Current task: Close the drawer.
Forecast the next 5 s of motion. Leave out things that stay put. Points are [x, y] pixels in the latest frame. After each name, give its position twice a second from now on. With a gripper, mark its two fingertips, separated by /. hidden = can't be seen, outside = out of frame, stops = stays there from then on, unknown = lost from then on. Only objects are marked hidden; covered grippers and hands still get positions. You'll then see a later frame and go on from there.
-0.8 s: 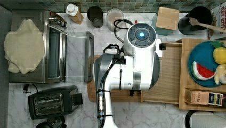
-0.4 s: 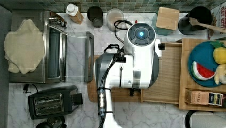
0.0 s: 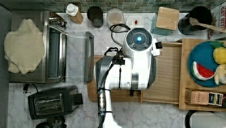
wooden drawer with black handle: [161, 72] [161, 72] [161, 72] [161, 72] [163, 72] [166, 72] [172, 72] [189, 73] [197, 73] stops
gripper: [134, 62]/[131, 60] [128, 63]/[125, 62] [121, 63]/[118, 62] [121, 65]/[118, 65] [126, 70]/[123, 70] [135, 68]/[132, 68] [142, 69]/[139, 70] [161, 70]/[158, 71] [171, 71]/[168, 71] stops

